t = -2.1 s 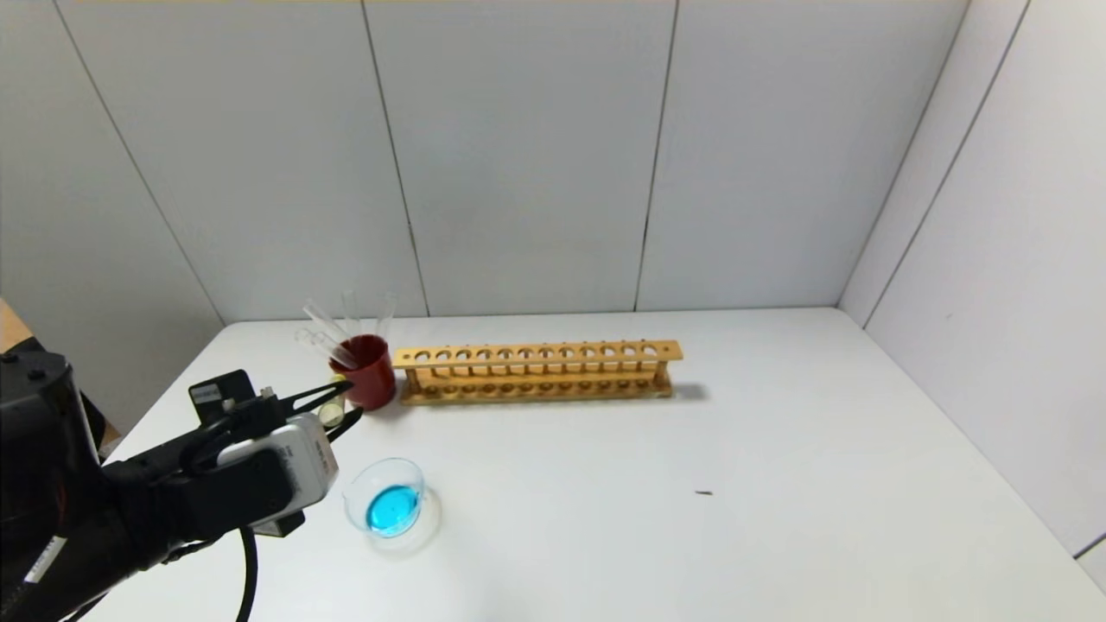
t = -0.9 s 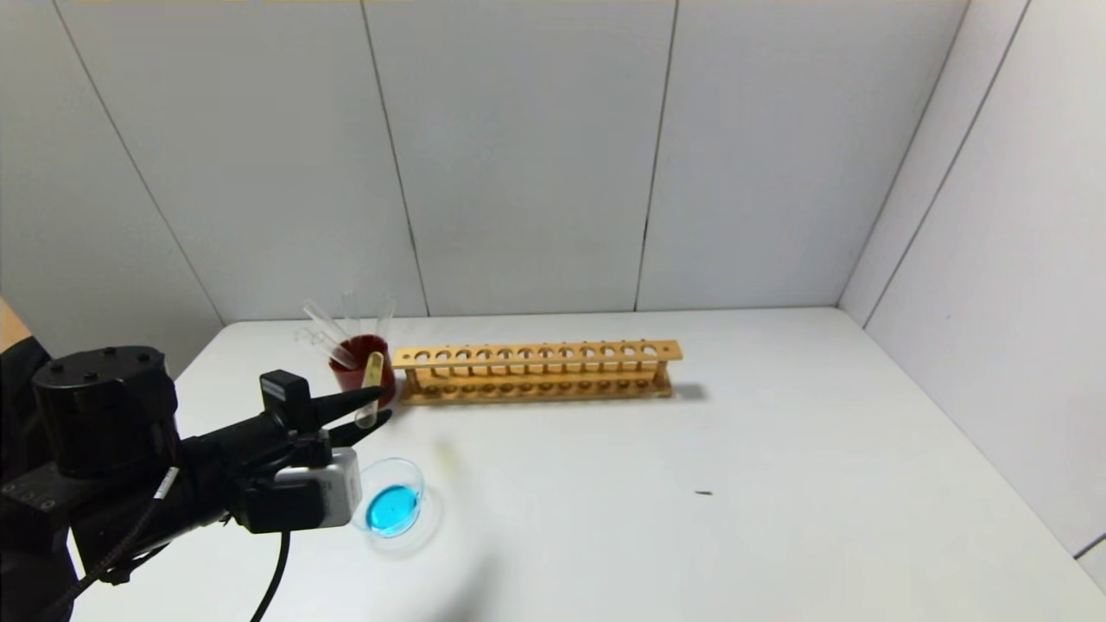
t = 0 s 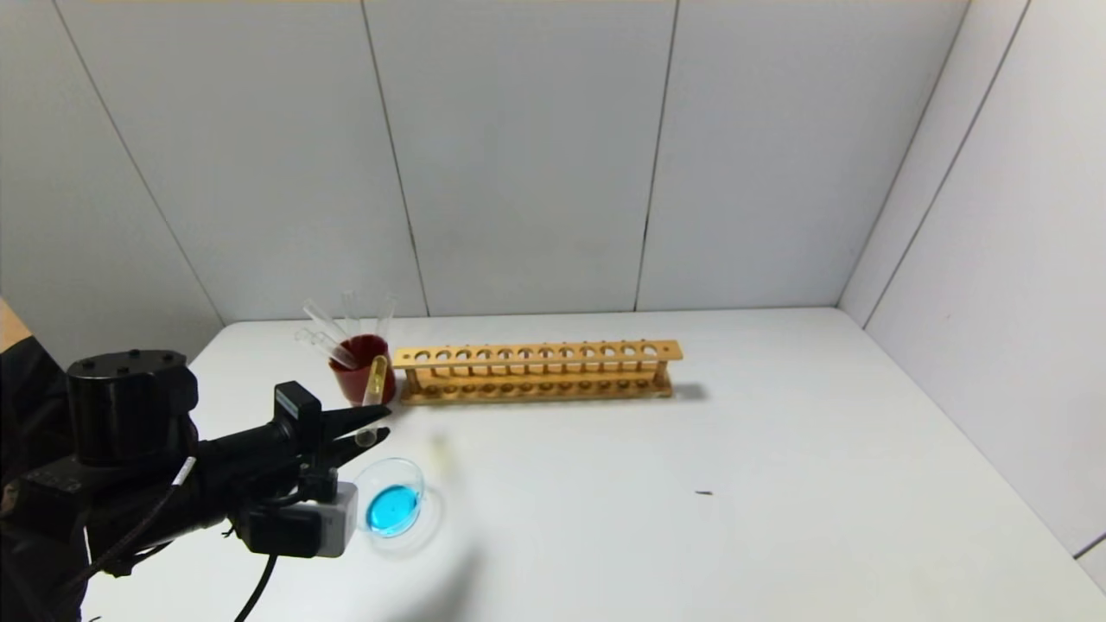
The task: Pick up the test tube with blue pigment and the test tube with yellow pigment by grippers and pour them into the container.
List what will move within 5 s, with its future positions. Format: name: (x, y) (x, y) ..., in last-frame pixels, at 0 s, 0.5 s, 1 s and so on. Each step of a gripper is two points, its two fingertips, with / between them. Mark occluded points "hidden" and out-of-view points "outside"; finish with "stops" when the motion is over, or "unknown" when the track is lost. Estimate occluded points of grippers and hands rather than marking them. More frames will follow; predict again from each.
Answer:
test tube with yellow pigment: (372, 399) (363, 389) (362, 385) (364, 383) (367, 380) (368, 378) (367, 372) stops
robot's left gripper: (384, 420)/(383, 434) (375, 410)/(374, 423) (380, 407)/(378, 419) (377, 410)/(374, 421) (380, 406)/(377, 417) (379, 407)/(376, 418) (378, 394)/(374, 404) (378, 397)/(374, 406) (378, 397)/(374, 406) (378, 398)/(373, 406) (372, 404)/(367, 411)

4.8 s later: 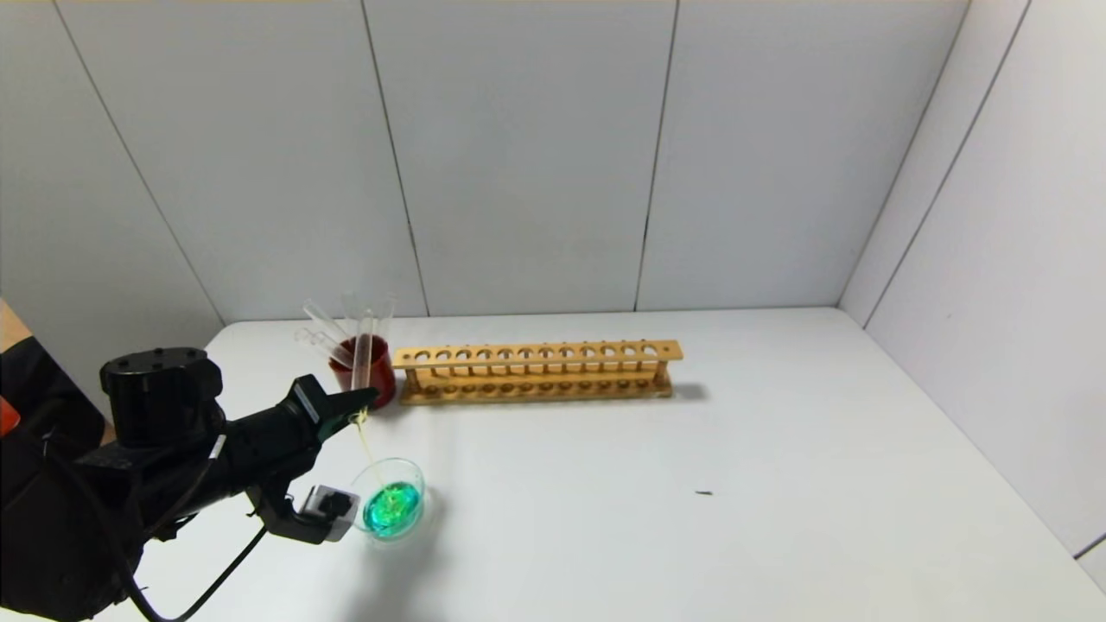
test tube with yellow pigment: (363, 366) (360, 362) (365, 347) (365, 349) (363, 344) (346, 340) (327, 322) (289, 213) (264, 178) (300, 243) (328, 276)
robot's left gripper: (375, 400)/(370, 408) (374, 403)/(369, 410) (376, 397)/(371, 402) (377, 397)/(371, 402) (375, 395)/(370, 399) (373, 393)/(367, 397) (354, 356)/(352, 366) (296, 206)/(304, 220) (263, 155)/(278, 164) (285, 200)/(301, 203) (315, 228)/(329, 230)

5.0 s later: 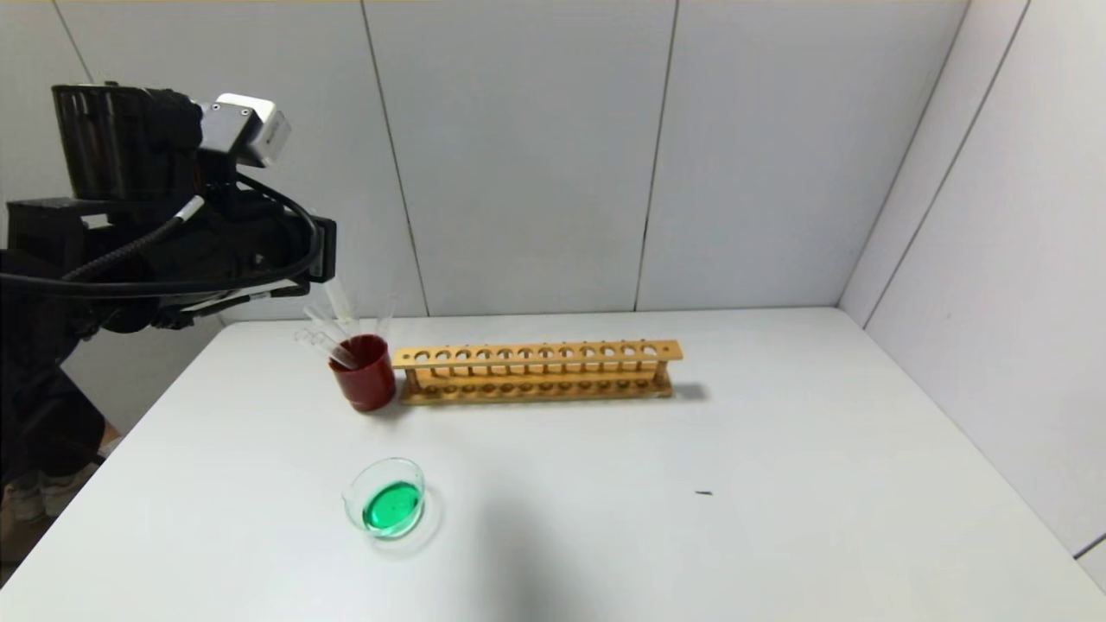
test tube with yellow pigment: (328, 276) (353, 310) (357, 337) (359, 347) (358, 349) (355, 350) (348, 351) stops
robot's left gripper: (315, 228)/(329, 230) (347, 259)/(360, 262) (354, 290)/(366, 292) (357, 309)/(369, 311) (356, 310)/(368, 312) (353, 313)/(365, 314) (330, 303)/(373, 310) (309, 296)/(385, 308) (196, 231)/(301, 247) outside outside

